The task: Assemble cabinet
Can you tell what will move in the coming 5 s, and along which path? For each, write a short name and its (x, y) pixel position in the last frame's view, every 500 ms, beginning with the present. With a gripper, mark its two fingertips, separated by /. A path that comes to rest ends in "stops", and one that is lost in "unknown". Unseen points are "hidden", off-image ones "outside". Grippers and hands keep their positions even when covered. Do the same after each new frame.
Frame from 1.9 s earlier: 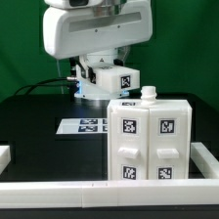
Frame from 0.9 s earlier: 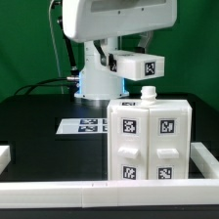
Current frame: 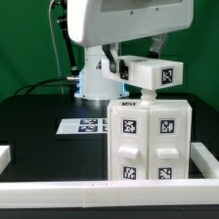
white rectangular cabinet top: (143, 72) (147, 76) (153, 80) (158, 85) (157, 88) (156, 88) (156, 88) (157, 89) (156, 89) (153, 89) (153, 89)
white two-door cabinet body: (149, 142) (149, 142) (150, 142) (154, 142) stops
gripper: (120, 71)/(148, 64) (123, 74)/(152, 67) (128, 78)/(156, 70) (137, 83)/(164, 75) (134, 89)/(161, 82) (134, 89)/(162, 82) (134, 89)/(162, 82) (133, 88)/(165, 82) (133, 87)/(170, 84) (137, 85)/(174, 86) (141, 83)/(174, 87)

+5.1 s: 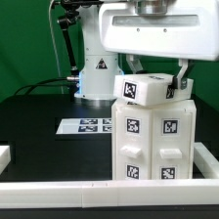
white rectangular cabinet top: (153, 89) (159, 88) (162, 88) stops
white two-door cabinet body: (153, 142) (158, 142) (161, 142) stops
gripper: (142, 83)/(174, 87) (152, 81)/(178, 87) (150, 78)/(186, 86) (150, 67)/(189, 72) (149, 69)/(201, 70) (150, 69)/(206, 65) (153, 70)/(201, 62) (162, 72)/(193, 62) (168, 72)/(179, 62) (174, 76)/(162, 66) (175, 80)/(149, 70)

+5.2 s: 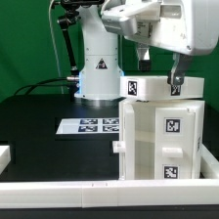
white rectangular cabinet top: (162, 88) (162, 88) (161, 87) (159, 89) (158, 90) (158, 90) (158, 90) (156, 91) (157, 91) (160, 91) (164, 90)
white two-door cabinet body: (161, 142) (160, 141) (159, 141) (157, 141) (155, 141) (154, 142) (153, 142) (154, 142) (158, 142) (160, 141) (164, 141)
gripper: (172, 82)/(145, 72) (166, 89)/(144, 78) (160, 88)/(148, 79) (149, 88)/(152, 79) (141, 88)/(158, 80) (137, 87)/(163, 81) (135, 86)/(168, 83) (137, 86)/(174, 86) (144, 84)/(179, 87) (151, 84)/(180, 89) (155, 82)/(188, 90)

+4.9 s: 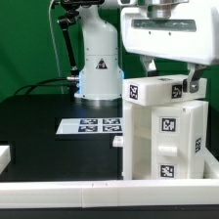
gripper: (155, 82)/(187, 90) (156, 72)/(192, 78) (155, 73)/(201, 76) (154, 74)/(209, 71) (155, 76)/(206, 70) (164, 78)/(195, 68) (170, 79)/(185, 69) (177, 83)/(166, 72) (177, 83)/(151, 74) (174, 91)/(144, 80) (166, 90)/(147, 82)

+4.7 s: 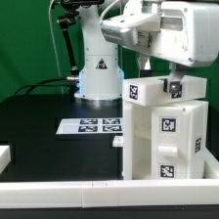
white rectangular cabinet top: (164, 90) (166, 90) (163, 91) (160, 93) (160, 93) (161, 93) (162, 93) (163, 92) stops
white two-door cabinet body: (164, 141) (164, 141) (161, 141) (157, 142) (156, 142) (156, 142) (158, 142) (161, 141) (164, 141) stops
gripper: (170, 91)/(145, 81) (164, 91)/(148, 82) (151, 91)/(151, 82) (139, 91)/(156, 83) (135, 90)/(162, 84) (136, 88)/(170, 86) (138, 87)/(175, 87) (146, 86)/(179, 88) (157, 84)/(183, 88) (153, 80)/(190, 85) (154, 69)/(195, 71)

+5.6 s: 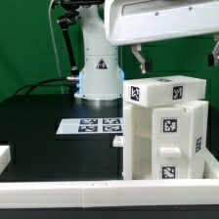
white rectangular cabinet top: (164, 91) (164, 91) (164, 91) (164, 91) (164, 91) (164, 91) (164, 91) (165, 90) (163, 91) (164, 91) (169, 91)
gripper: (151, 72)/(206, 66) (152, 76)/(203, 67) (160, 82)/(192, 70) (163, 83)/(180, 71) (172, 84)/(160, 73) (175, 85)/(148, 75) (169, 98)/(143, 85) (160, 97)/(147, 87) (150, 98)/(153, 87) (143, 96)/(162, 87) (145, 93)/(174, 88)

